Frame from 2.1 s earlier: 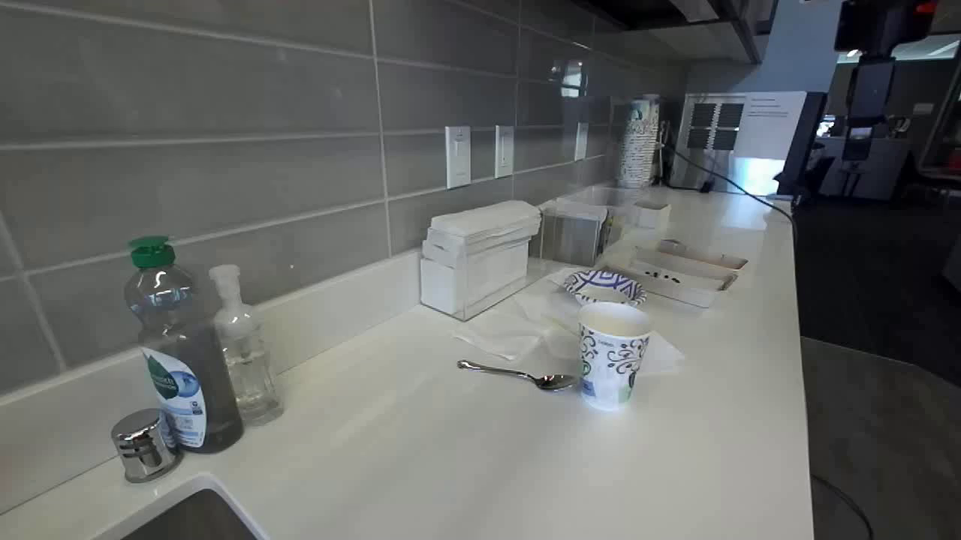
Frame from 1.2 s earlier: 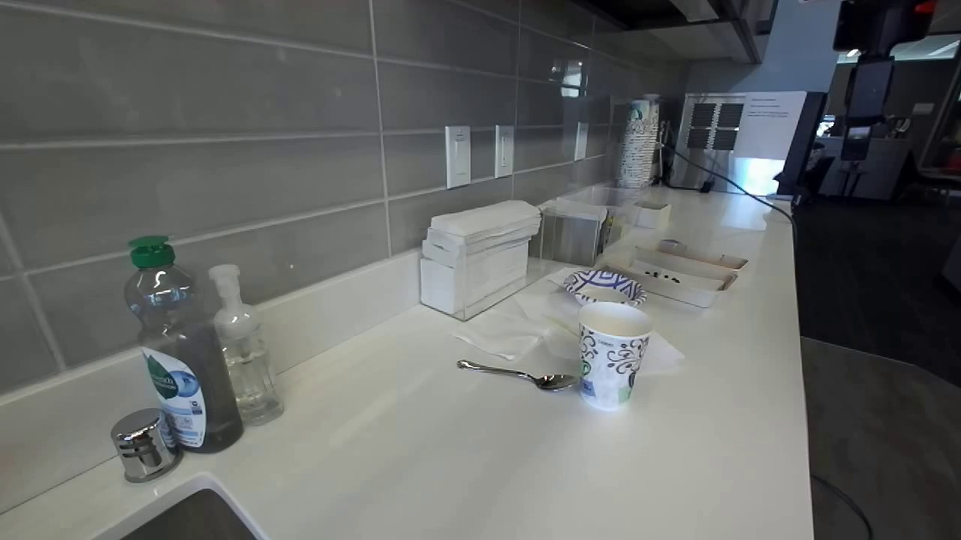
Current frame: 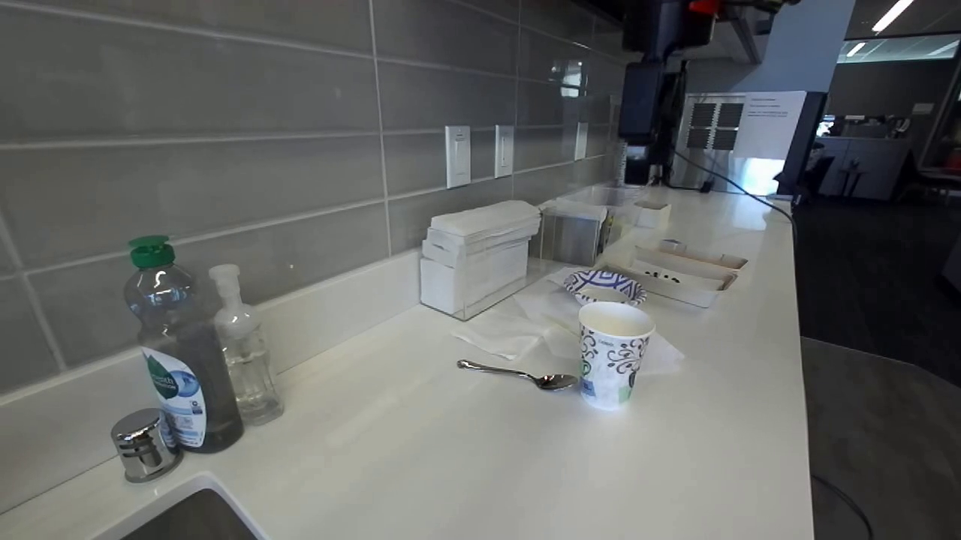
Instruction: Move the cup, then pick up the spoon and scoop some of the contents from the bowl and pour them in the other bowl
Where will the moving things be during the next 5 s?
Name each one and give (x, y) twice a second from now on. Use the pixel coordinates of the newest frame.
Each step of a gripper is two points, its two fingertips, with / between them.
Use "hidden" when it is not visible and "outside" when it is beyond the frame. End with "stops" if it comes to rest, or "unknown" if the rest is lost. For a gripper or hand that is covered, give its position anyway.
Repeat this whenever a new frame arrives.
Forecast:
patterned paper cup: (613, 354) (613, 354) (613, 354) (613, 354) (613, 354) (613, 354) (613, 354) (614, 354) (606, 341) (593, 321) (558, 332)
gripper: (662, 162)/(644, 181) (612, 217)/(589, 241) (604, 252)/(582, 280) (603, 255)/(583, 284) (605, 259)/(578, 284) (617, 289)/(566, 315) (602, 311)/(556, 331) (596, 331)/(575, 341) (592, 324)/(590, 325) (579, 301)/(577, 302) (540, 305)/(539, 307)

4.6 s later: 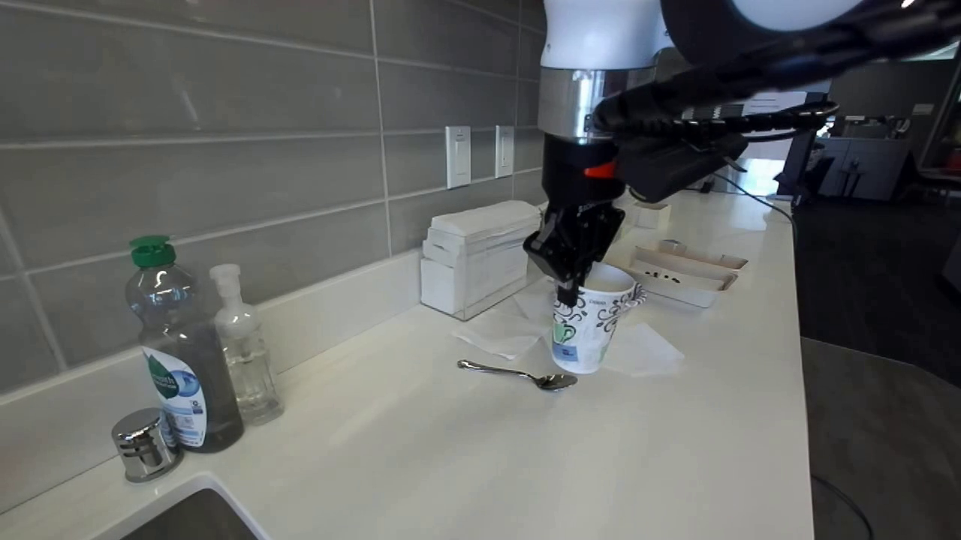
patterned paper cup: (590, 316) (550, 336) (510, 355) (477, 375) (473, 380) (473, 379) (473, 378) (473, 378) (473, 378) (446, 380) (412, 400)
gripper: (571, 299)/(569, 301) (533, 310)/(531, 312) (512, 345)/(512, 348) (482, 372)/(483, 375) (466, 351)/(478, 377) (488, 274)/(496, 324) (537, 225)/(529, 256) (561, 256)/(551, 283) (563, 302)/(549, 329) (552, 329)/(533, 357) (538, 347)/(523, 367)

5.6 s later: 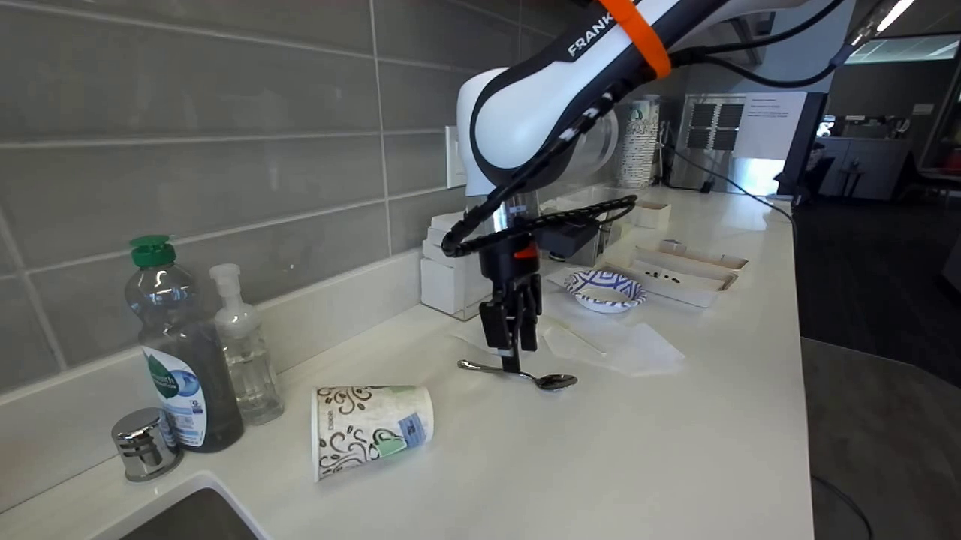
metal spoon: (524, 375) (524, 375) (524, 375) (523, 373) (526, 349) (564, 309) (577, 306) (594, 268) (614, 233) (644, 220) (670, 218)
gripper: (530, 350)/(514, 371) (524, 355)/(510, 375) (516, 368)/(506, 385) (514, 371)/(511, 375) (513, 349)/(512, 352) (553, 308)/(553, 312) (565, 305)/(566, 308) (572, 278)/(572, 280) (605, 230)/(604, 231) (633, 214)/(631, 215) (667, 214)/(664, 214)

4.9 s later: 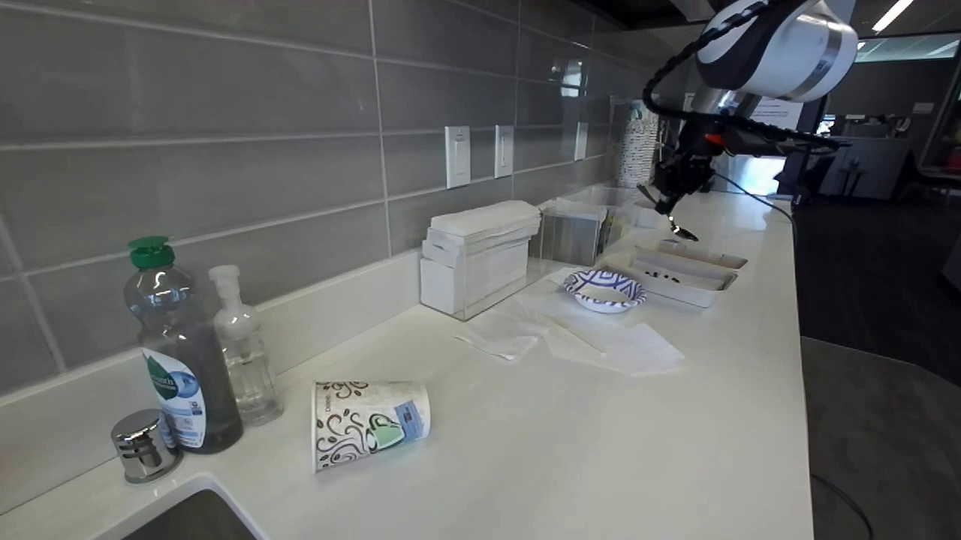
metal spoon: (670, 218) (669, 223) (661, 229) (654, 237) (648, 249) (642, 258) (640, 256) stops
gripper: (663, 213)/(660, 213) (668, 216)/(665, 216) (662, 213)/(659, 214) (651, 229)/(647, 230) (646, 240)/(642, 241) (640, 246)/(636, 247) stops

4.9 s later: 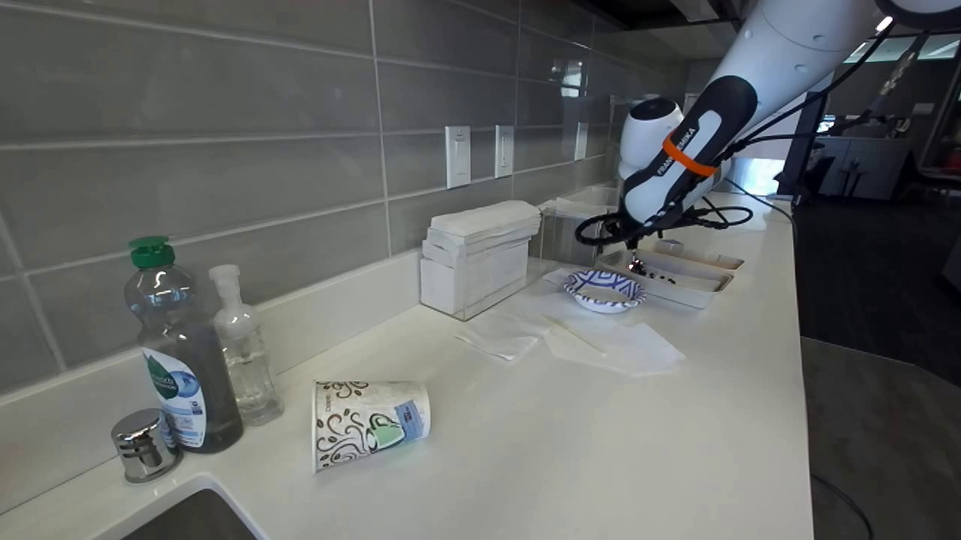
metal spoon: (634, 255) (634, 253) (632, 252) (627, 256) (624, 256) (618, 256) (614, 257) (611, 259) (610, 261) (611, 263) (618, 260)
cardboard food container: (673, 274) (673, 274) (673, 274) (671, 274) (666, 275) (662, 276) (659, 276) stops
gripper: (633, 246)/(629, 246) (633, 242)/(630, 243) (632, 239)/(629, 239) (628, 245)/(624, 246) (624, 246)/(620, 247) (619, 247)/(616, 247) (617, 250)/(613, 250) (612, 255)/(609, 255) (612, 262)/(608, 262) (610, 266)/(607, 266) (620, 257)/(616, 257)

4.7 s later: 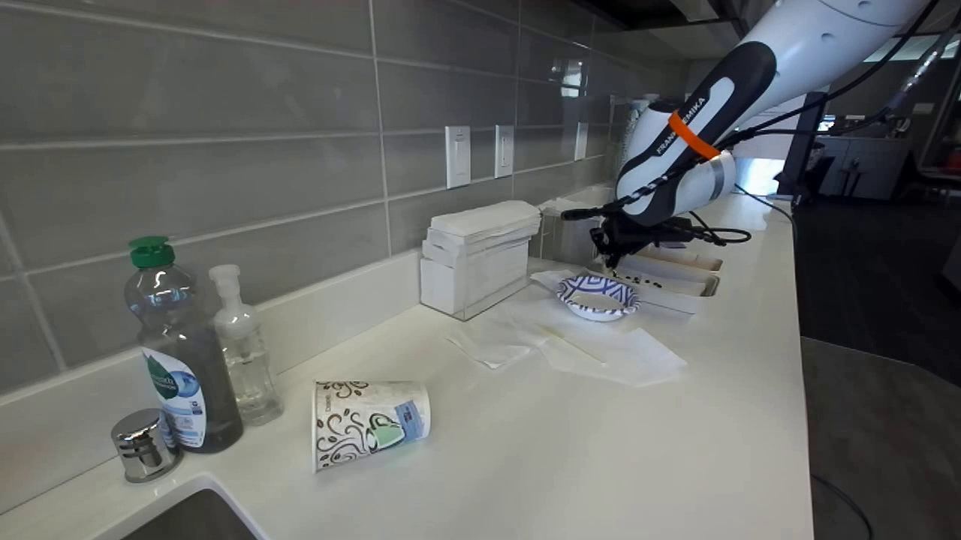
metal spoon: (611, 264) (621, 258) (608, 259) (594, 259) (596, 250) (600, 248) (603, 256) (604, 253) (603, 242) (591, 265) (572, 311)
gripper: (612, 265)/(608, 265) (622, 253)/(618, 253) (605, 252)/(601, 252) (591, 255)/(587, 255) (599, 242)/(595, 242) (586, 239)/(581, 239) (593, 237)/(589, 238) (608, 230)/(604, 231) (600, 225)/(595, 226) (599, 222)/(595, 222) (577, 273)/(573, 273)

